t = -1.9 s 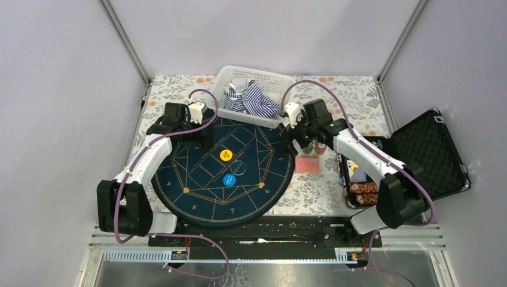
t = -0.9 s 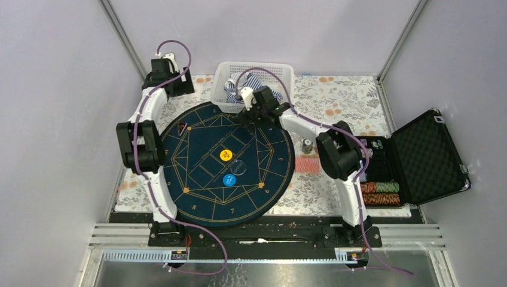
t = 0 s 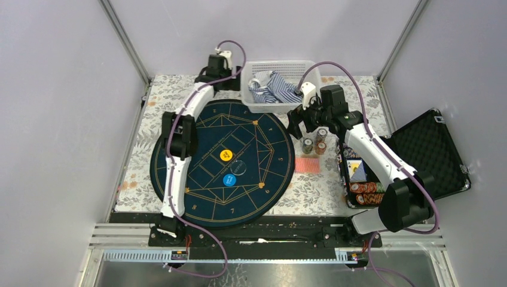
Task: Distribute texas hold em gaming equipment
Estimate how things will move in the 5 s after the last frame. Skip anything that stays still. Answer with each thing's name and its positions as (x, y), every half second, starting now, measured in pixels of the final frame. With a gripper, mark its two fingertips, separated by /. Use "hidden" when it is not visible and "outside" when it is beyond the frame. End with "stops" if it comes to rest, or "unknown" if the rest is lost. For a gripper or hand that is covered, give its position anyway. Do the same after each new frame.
white plastic basket: (281, 86) (317, 85) stops
blue and white striped cloth: (274, 88) (309, 89) stops
left gripper: (227, 89)/(240, 89) (262, 94)/(275, 96) (205, 78)/(220, 78) (195, 150)/(207, 157) (189, 168)/(197, 175) (189, 165)/(198, 173) (191, 161)/(200, 168) (191, 154)/(201, 160) (190, 137)/(203, 142) (215, 149)/(227, 155) (232, 160)/(243, 166)
right gripper: (295, 138)/(309, 131) (300, 143)/(314, 137) (303, 149)/(316, 142) (307, 156)/(320, 149) (287, 170)/(299, 161) (271, 174)/(282, 166) (263, 167)/(274, 160) (263, 158)/(275, 151) (288, 144)/(301, 136) (300, 151)/(314, 144) (306, 155)/(320, 149)

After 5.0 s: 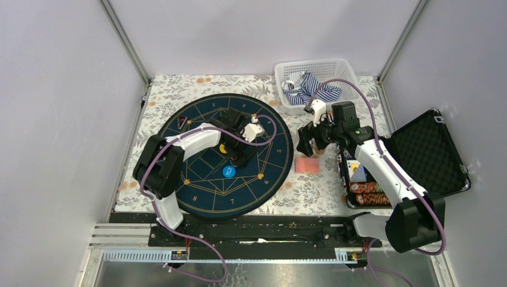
clear dealer button: (238, 159) hidden hidden hidden (242, 113) (248, 116) (259, 126) (261, 129) stops
left gripper: (233, 161)/(243, 166) (233, 161)/(243, 166) (234, 146)/(244, 150) (235, 119)/(246, 123) (237, 114)/(248, 117) (243, 116)/(254, 120) (253, 125)/(264, 130) (255, 130)/(267, 135) (238, 121)/(250, 125) (228, 134)/(238, 137) (242, 135)/(249, 138)

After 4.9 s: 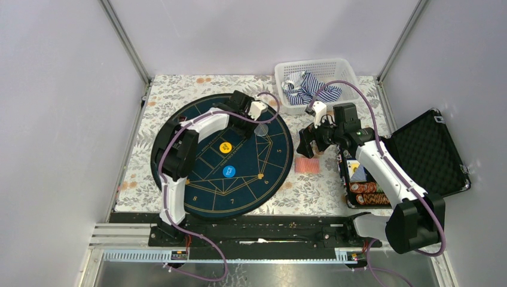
blue small blind button: (229, 171) (229, 171) (229, 171) (229, 171) hidden (229, 171) hidden hidden hidden (257, 173) (257, 173)
left gripper: (242, 135)/(249, 138) (247, 133)/(253, 136) (251, 130)/(257, 132) (222, 133)/(230, 136) (220, 169)/(229, 176) (223, 173)/(230, 179) (223, 174)/(231, 181) (241, 169)/(249, 176) (246, 174)/(254, 180) (237, 162)/(246, 169) (220, 147)/(231, 152)

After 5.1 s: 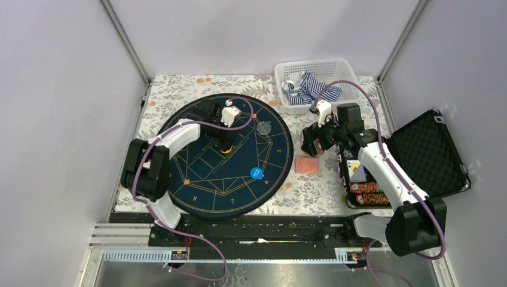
yellow big blind button: (226, 147) hidden (223, 151) (223, 151) (214, 149) (195, 145) (182, 147) stops
left gripper: (217, 145)/(228, 151) (219, 150)/(230, 156) (218, 149)/(229, 156) (217, 150)/(228, 156) (209, 148)/(219, 153) (189, 144)/(200, 148) (176, 147)/(188, 150) (176, 148)/(188, 152) (175, 148)/(188, 152) (173, 142)/(187, 146) (172, 141)/(186, 144)

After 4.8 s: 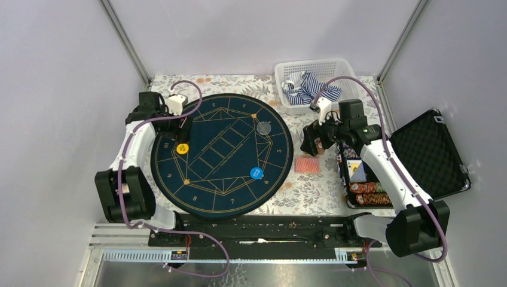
pale purple poker chip stack: hidden hidden (321, 136) hidden (321, 136) (321, 136) (321, 136) (321, 131) (320, 120) (320, 109) (264, 118)
left gripper: (172, 138)/(186, 141) (172, 145)/(186, 149) (178, 150)/(192, 155) (189, 153)/(202, 157) (193, 151)/(207, 156) (193, 151)/(207, 156) (194, 151)/(208, 155) (193, 150)/(208, 154) (191, 149)/(206, 153) (189, 147)/(204, 151) (173, 141)/(188, 143)
right gripper: (311, 155)/(325, 148) (318, 158)/(333, 151) (320, 163)/(334, 156) (318, 152)/(332, 146) (316, 136)/(331, 131) (315, 136)/(328, 132) (315, 138)/(327, 134) (315, 135)/(327, 131) (315, 124)/(327, 120) (315, 113)/(326, 109) (258, 120)/(268, 114)

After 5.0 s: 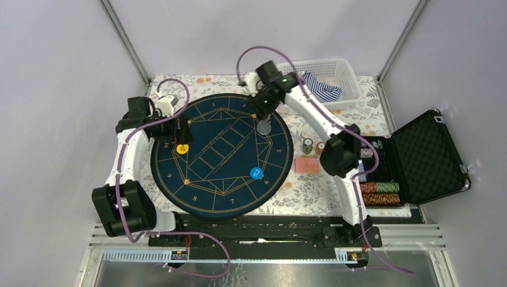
pale purple poker chip stack: (263, 118) (239, 135) (235, 141) (233, 144) stops
left gripper: (173, 141)/(188, 143) (161, 142)/(176, 142) stops
right gripper: (257, 120)/(268, 114) (234, 137)/(243, 131) (230, 143)/(240, 137) (227, 149)/(238, 141) (226, 149)/(239, 141) (228, 147)/(239, 139) (229, 145)/(239, 138) (230, 144)/(239, 138) (236, 137)/(246, 131) (249, 126)/(259, 121) (261, 115)/(271, 110)

